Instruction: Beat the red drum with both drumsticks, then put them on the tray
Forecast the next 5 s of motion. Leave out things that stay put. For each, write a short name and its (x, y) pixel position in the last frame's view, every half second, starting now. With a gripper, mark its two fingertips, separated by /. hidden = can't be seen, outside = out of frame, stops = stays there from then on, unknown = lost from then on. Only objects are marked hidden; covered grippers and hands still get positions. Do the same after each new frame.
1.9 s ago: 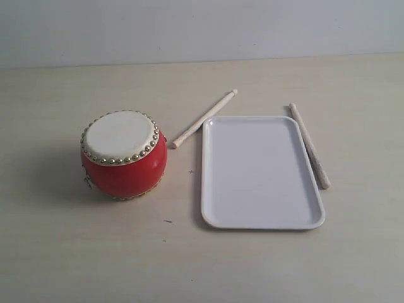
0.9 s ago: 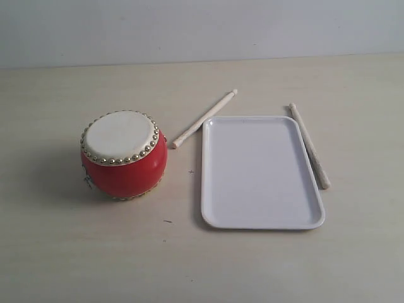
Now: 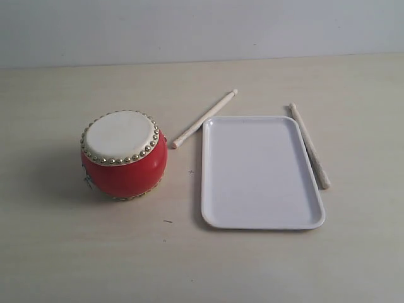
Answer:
robot's right gripper: outside outside outside outside outside outside (380, 120)/(390, 119) (325, 153)/(347, 150) (316, 155)/(336, 152) (315, 160)/(335, 157) (316, 158)/(336, 156)

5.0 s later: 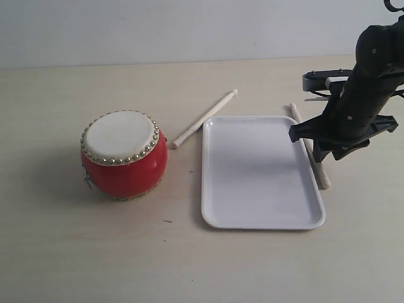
wooden drumstick: (310, 146) (310, 146) (311, 146) (311, 146) (315, 140) (325, 115) (336, 91) (342, 69) (338, 64) stops
robot's left gripper: outside outside outside outside outside outside (134, 56)/(139, 58) (162, 108)/(179, 119) (180, 118)/(196, 129) (183, 130)/(198, 141) (181, 137)/(196, 148)
robot's right gripper: (316, 158)/(336, 156) (314, 160)/(334, 158) (313, 169)/(333, 168) (313, 169)/(332, 168) (318, 161)/(328, 161) (366, 90)/(378, 88) (358, 82)/(369, 81) (344, 107)/(355, 106) (342, 105)/(353, 104) stops

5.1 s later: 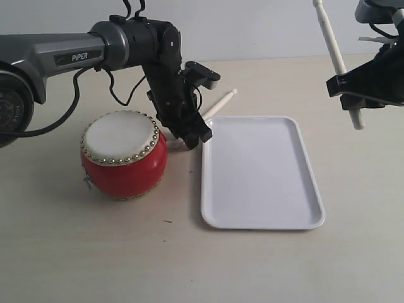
white tray: (261, 172) (273, 184) stops
wooden drumstick: (205, 119) (211, 124) (194, 68) (128, 43) (47, 106) (20, 141) (7, 112) (27, 141) (59, 172) (61, 185) (62, 198)
wooden drumstick: (338, 64) (338, 62) (334, 62) (301, 82) (240, 121) (188, 152) (169, 131) (172, 105) (179, 58) (190, 44) (201, 30)
robot's left gripper: (181, 137)/(196, 148) (184, 140)/(190, 145) (174, 78)/(182, 84) (99, 24)/(109, 29) outside/(8, 192) outside outside outside/(3, 221) (15, 215)/(25, 222) outside (14, 244)/(23, 253)
robot's right gripper: (342, 104)/(352, 103) (342, 103)/(352, 102) (341, 98)/(352, 97) (311, 119)/(321, 117) (267, 147)/(277, 142) (207, 181)/(216, 174) (199, 197)/(208, 190) (201, 120)/(212, 112) (208, 107)/(220, 99) (231, 226)/(240, 218) (212, 84)/(225, 77)

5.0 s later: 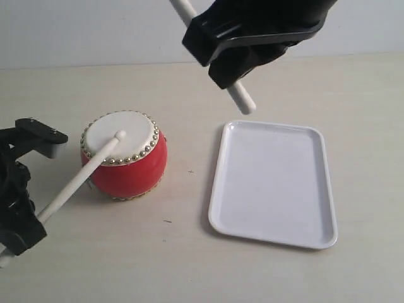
red drum: (124, 155) (124, 155) (124, 155) (124, 155) (124, 155) (124, 155) (124, 155) (126, 152) (128, 148) (130, 146) (133, 139)
wooden drumstick: (62, 198) (2, 49) (17, 83) (33, 118) (49, 149) (61, 173) hidden hidden (72, 194) hidden hidden
wooden drumstick: (201, 30) (175, 130) (184, 105) (194, 80) (204, 52) (209, 47) (185, 134) (190, 87) (199, 71) (173, 158) (175, 157)
robot's left gripper: (14, 244)/(23, 253) outside outside (28, 240)/(36, 247) outside (22, 240)/(30, 248) outside (8, 226)/(17, 235) (26, 210)/(35, 218) outside (52, 247)/(60, 255)
robot's right gripper: (212, 84)/(225, 77) (202, 174)/(212, 167) (217, 173)/(226, 165) (234, 103)/(245, 95) (209, 218)/(217, 210) (233, 61)/(245, 53) (199, 210)/(207, 203) (202, 118)/(213, 110) (211, 101)/(222, 93) (204, 228)/(212, 221) (216, 68)/(229, 60)

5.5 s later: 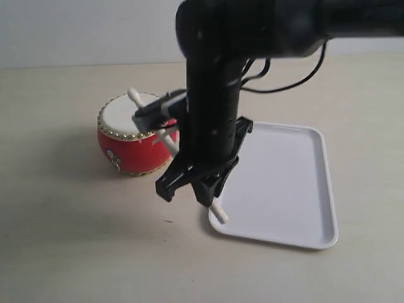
wooden drumstick: hidden hidden (57, 92) (102, 120) (118, 131) (118, 132) (117, 133) (132, 125) (177, 102) (241, 119) (265, 160)
wooden drumstick: (178, 156) (223, 168) (288, 166) (318, 172) (312, 163) (311, 167) (313, 175) (312, 178) (306, 184) stops
robot's left gripper: outside outside outside/(7, 151) (108, 204)/(117, 209) (109, 206)/(118, 211) (108, 208)/(117, 213) (108, 209)/(117, 214) (108, 209)/(117, 214) (153, 170)/(163, 174) (232, 173)/(242, 175) (252, 219)/(263, 222)
robot's right gripper: (204, 202)/(212, 195) (182, 187)/(190, 181) (281, 184)/(291, 181) (310, 218)/(322, 219) (305, 215)/(315, 217) (308, 205)/(318, 207) (308, 212)/(318, 214) (305, 210)/(325, 215) (345, 148)/(353, 148) (391, 84)/(391, 84) (392, 82)/(393, 82)

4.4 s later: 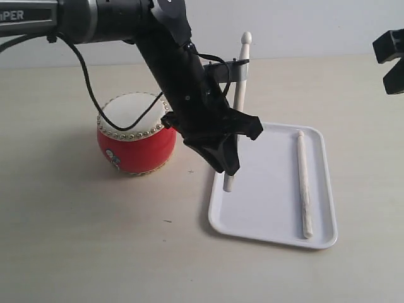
wooden drumstick: (237, 112) (265, 161) (267, 157) (265, 161) (266, 175) (264, 178) stops
robot's left gripper: (227, 172)/(237, 174) (253, 216)/(264, 219) (254, 216)/(265, 219) (250, 214)/(260, 218) (242, 212)/(259, 219) (226, 122)/(226, 122) (38, 69)/(38, 69) (33, 85)/(33, 85) outside outside outside
robot's right gripper: (387, 86)/(388, 86) (393, 82)/(393, 82) (393, 84)/(393, 84) (393, 84)/(393, 84) (393, 83)/(393, 83) outside outside stops

